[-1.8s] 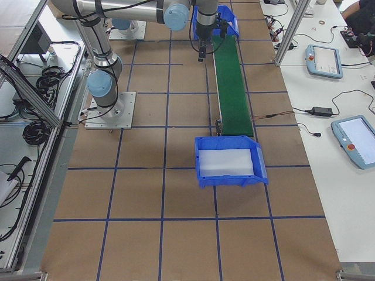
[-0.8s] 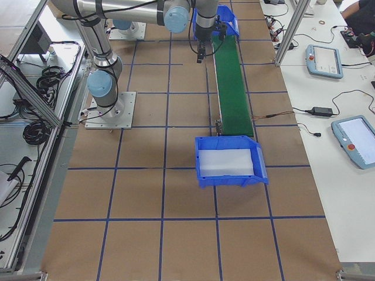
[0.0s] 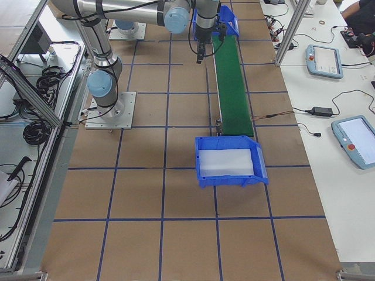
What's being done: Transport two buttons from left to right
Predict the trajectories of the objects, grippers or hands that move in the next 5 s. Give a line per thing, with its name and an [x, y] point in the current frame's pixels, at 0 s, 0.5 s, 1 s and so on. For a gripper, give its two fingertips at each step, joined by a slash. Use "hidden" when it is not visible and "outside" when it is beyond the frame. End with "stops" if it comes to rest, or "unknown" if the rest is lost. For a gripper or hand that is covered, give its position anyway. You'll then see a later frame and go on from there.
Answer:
robot's left gripper: [214, 11]/[216, 17] [209, 19]/[210, 26] [206, 24]/[208, 30] [209, 22]/[209, 25] [209, 10]/[210, 13] [212, 15]/[214, 18] [218, 31]/[220, 34] [223, 37]/[224, 40] [220, 37]/[221, 42] [221, 28]/[223, 34] [221, 10]/[224, 16]

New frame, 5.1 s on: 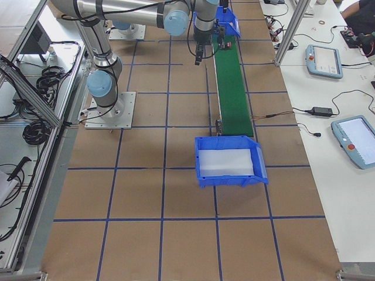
red-capped push button: [225, 45] [225, 47] [225, 48] [226, 50] [226, 51] [226, 53] [226, 54] [226, 56] [227, 57] [227, 59] [227, 61]
robot's left gripper: [221, 7]/[225, 13] [222, 7]/[225, 14] [223, 13]/[226, 19] [223, 17]/[226, 22] [223, 19]/[226, 25] [223, 22]/[226, 28] [223, 24]/[225, 29] [223, 26]/[224, 28] [223, 19]/[224, 22] [217, 6]/[218, 8] [213, 7]/[214, 10]

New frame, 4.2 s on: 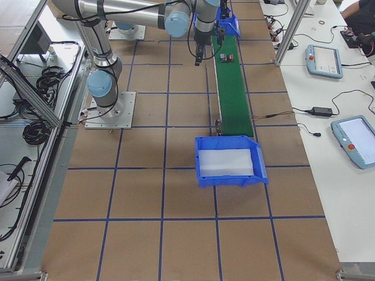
red-capped push button: [227, 58] [227, 60] [227, 61] [227, 63] [228, 64] [228, 66] [228, 68] [229, 69] [229, 71] [229, 73] [229, 75]
yellow-capped push button: hidden hidden hidden hidden [226, 32] [225, 33] [224, 36] [222, 39] hidden hidden hidden
robot's left gripper: [222, 15]/[223, 18] [215, 4]/[216, 6] [213, 10]/[214, 12] [217, 24]/[218, 26] [221, 31]/[222, 34] [222, 34]/[222, 37] [220, 36]/[220, 39] [219, 36]/[220, 39] [219, 21]/[220, 28] outside/[206, 2] outside
robot's right gripper: [198, 52]/[197, 65] [198, 52]/[197, 65] [198, 52]/[197, 65] [198, 52]/[197, 65] [198, 52]/[197, 64] [198, 52]/[197, 65] [198, 52]/[197, 65] [205, 54]/[204, 66] [214, 57]/[215, 69] [222, 63]/[222, 76] [225, 67]/[223, 80]

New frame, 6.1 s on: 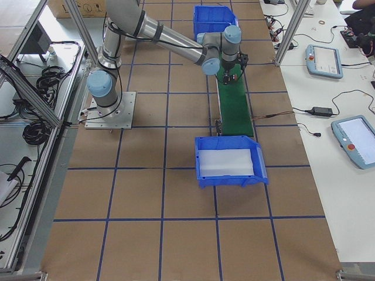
red-capped push button: [230, 78] [230, 78] [230, 79] [231, 82] [232, 95] [234, 109] [237, 127] [240, 145] [235, 152] [228, 156] [221, 161]
robot's right gripper: [227, 71]/[225, 84] [226, 72]/[224, 84] [225, 76]/[224, 84] [224, 74]/[223, 80] [223, 82]/[222, 87] [229, 111]/[230, 118] [237, 133]/[239, 141] [234, 144]/[236, 152] [225, 154]/[227, 162] [216, 157]/[218, 164] [214, 158]/[215, 166]

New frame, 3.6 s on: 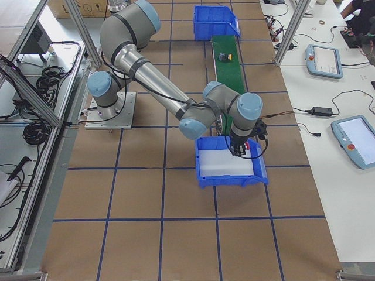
red-capped push button: [240, 148] [233, 153] [226, 157] [221, 161] stops
yellow-capped push button: [225, 57] [225, 59] [225, 60] [226, 62] [226, 63] [227, 65] [227, 67] [227, 69] [227, 70] [227, 72] [228, 74]
robot's right gripper: [232, 146]/[235, 154] [223, 155]/[225, 163] [215, 157]/[216, 165] [215, 158]/[215, 166] [216, 157]/[218, 169] [218, 150]/[220, 167] [214, 130]/[216, 147] [221, 97]/[223, 112] [223, 66]/[223, 78] [220, 54]/[219, 65] [222, 55]/[222, 66]

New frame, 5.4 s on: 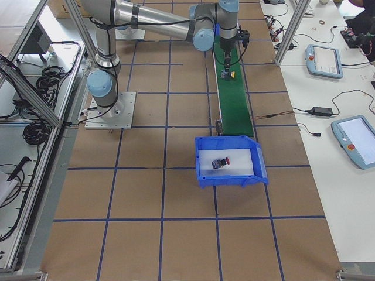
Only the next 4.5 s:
yellow-capped push button: [228, 75] [228, 77] [229, 79] [229, 80] [229, 82] [230, 83] [231, 83] [232, 94] [235, 110] [242, 134]
robot's right gripper: [227, 59]/[227, 71] [230, 66]/[231, 78] [231, 72]/[232, 84] [231, 73]/[232, 85] [232, 74]/[232, 86] [229, 78]/[229, 88] [229, 81]/[229, 85] [228, 84]/[228, 89] [233, 109]/[234, 115] [241, 135]/[242, 142]

